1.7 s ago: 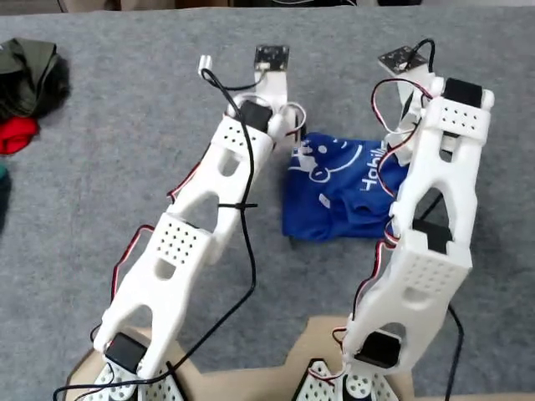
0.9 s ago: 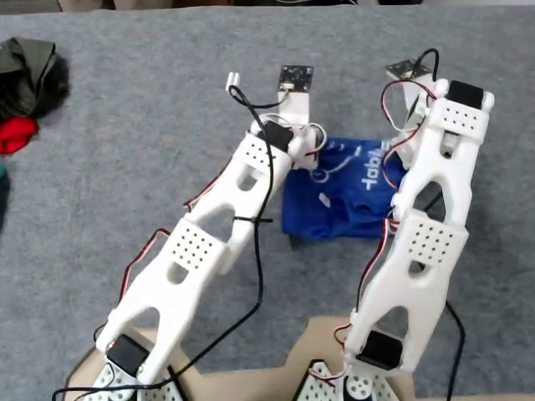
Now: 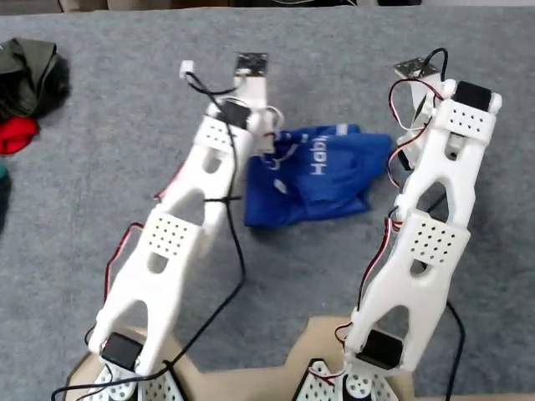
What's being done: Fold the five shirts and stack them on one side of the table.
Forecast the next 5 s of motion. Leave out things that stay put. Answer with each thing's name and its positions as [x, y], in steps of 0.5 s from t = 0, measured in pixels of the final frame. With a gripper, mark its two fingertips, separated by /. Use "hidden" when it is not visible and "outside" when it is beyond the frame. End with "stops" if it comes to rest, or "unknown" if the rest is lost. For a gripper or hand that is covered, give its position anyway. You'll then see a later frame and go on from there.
blue shirt with white print: [312, 174] [259, 166] [244, 163] [245, 163] [245, 163] [244, 162] [238, 160] [224, 155] [214, 153] [206, 151] [206, 151]
left gripper: [262, 156]/[267, 155] [210, 146]/[215, 145] [193, 138]/[216, 126] [192, 138]/[212, 127] [193, 141]/[206, 134] [196, 142]/[210, 135] [189, 142]/[196, 140] [175, 140]/[182, 137] [164, 139]/[175, 132] [155, 137]/[172, 125] [155, 129]/[178, 112]
right gripper: [408, 171]/[420, 163] [403, 173]/[417, 164] [400, 174]/[414, 165] [400, 174]/[414, 165] [400, 174]/[414, 165] [397, 174]/[411, 164] [395, 173]/[409, 164] [377, 170]/[391, 161] [322, 159]/[336, 148] [281, 147]/[295, 136] [277, 135]/[294, 125]

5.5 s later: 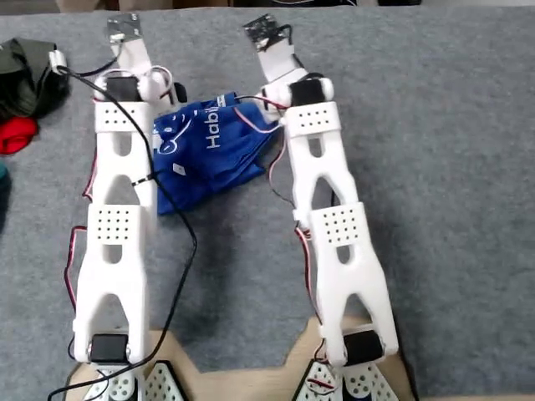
blue shirt with white print: [206, 151] [206, 151] [206, 151] [206, 151] [205, 151] [198, 149] [190, 147] [182, 145] stops
left gripper: [155, 122]/[183, 100] [169, 130]/[181, 124] [170, 133]/[181, 127] [158, 137]/[170, 130] [156, 138]/[165, 133] [149, 135]/[156, 131] [139, 132]/[146, 128] [130, 129]/[136, 124] [111, 122]/[128, 111] [78, 118]/[99, 104] [35, 136]/[53, 127]
right gripper: [273, 124]/[293, 114] [284, 121]/[305, 112] [284, 125]/[304, 115] [284, 125]/[304, 116] [284, 125]/[304, 116] [284, 126]/[304, 117] [283, 127]/[303, 118] [283, 128]/[303, 119] [241, 151]/[260, 137] [212, 169]/[229, 151] [201, 181]/[212, 156]

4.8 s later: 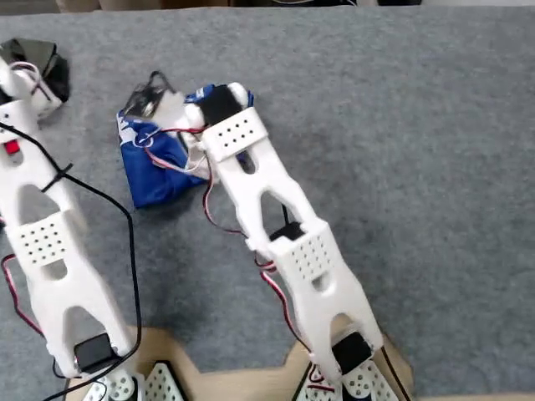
blue shirt with white print: [182, 145] [182, 145] [182, 145] [182, 145] [183, 145] [185, 145] [186, 146] [187, 146] [190, 148] stops
left gripper: [47, 118]/[63, 106] [18, 164]/[38, 159] [21, 180]/[44, 178] [23, 191]/[49, 190] [25, 191]/[51, 189] [26, 191]/[53, 189] [26, 191]/[53, 189] [26, 191]/[53, 189] [34, 188]/[60, 184] [73, 168]/[99, 162] [118, 145]/[141, 134]
right gripper: [206, 176]/[220, 155] [195, 189]/[200, 159] [201, 184]/[205, 152] [206, 189]/[210, 155] [213, 181]/[216, 154] [220, 173]/[222, 154] [227, 161]/[229, 151] [237, 163]/[236, 155] [249, 160]/[249, 149] [251, 136]/[257, 118] [280, 126]/[294, 115]

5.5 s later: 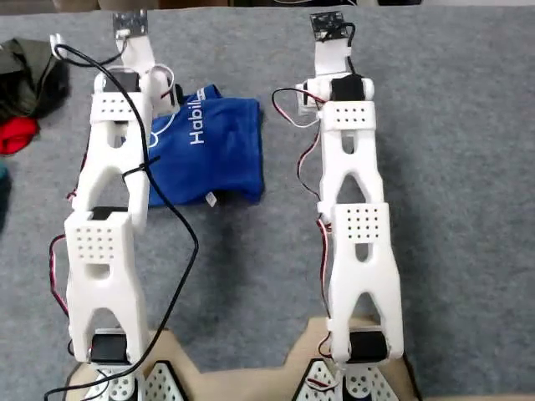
blue shirt with white print: [192, 150] [192, 150] [192, 150] [192, 150] [192, 150] [191, 150] [188, 147] [180, 143] [172, 142] [168, 141] [160, 138]
left gripper: [162, 122]/[182, 107] [164, 129]/[176, 120] [162, 130]/[171, 125] [144, 126]/[157, 117] [135, 126]/[149, 116] [139, 132]/[148, 126] [137, 130]/[144, 126] [126, 118]/[132, 115] [112, 118]/[119, 114] [108, 117]/[115, 112] [96, 113]/[104, 105]

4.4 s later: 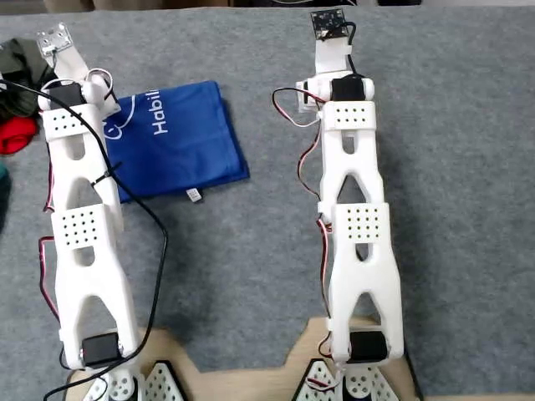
blue shirt with white print: [171, 141] [160, 138] stops
left gripper: [111, 118]/[118, 114] [98, 113]/[104, 108] [90, 114]/[104, 96] [96, 127]/[110, 115] [101, 140]/[117, 135] [88, 144]/[105, 140] [71, 146]/[89, 142] [35, 175]/[53, 173] [37, 187]/[58, 185] stops
right gripper: [308, 115]/[331, 113] [308, 115]/[331, 113] [302, 115]/[325, 113] [282, 124]/[306, 121] [262, 132]/[286, 129] [236, 139]/[259, 141] [209, 145]/[230, 154] [186, 157]/[206, 171] [188, 161]/[206, 175] [192, 165]/[201, 173] [200, 164]/[205, 167]

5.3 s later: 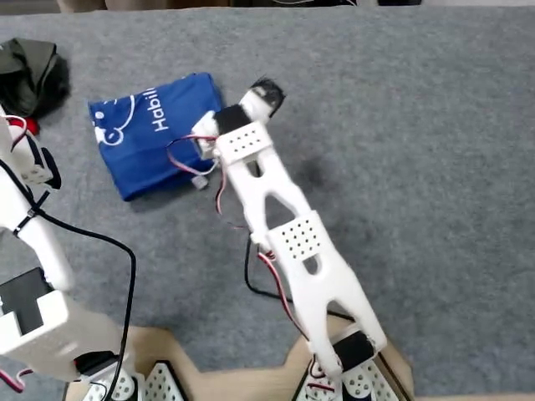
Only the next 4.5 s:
blue shirt with white print: [166, 134] [202, 117] [330, 120] [497, 191] [523, 268] [533, 301] stops
left gripper: [37, 187]/[58, 187] [23, 196]/[44, 192] [23, 196]/[44, 192] [42, 189]/[69, 183] [57, 185]/[85, 179] [64, 184]/[92, 178] [57, 184]/[85, 178] [27, 187]/[51, 178] [9, 188]/[30, 178] outside
right gripper: [207, 157]/[212, 160] [248, 124]/[253, 128] [375, 128]/[380, 133] outside outside outside outside outside outside [386, 85]/[405, 90]

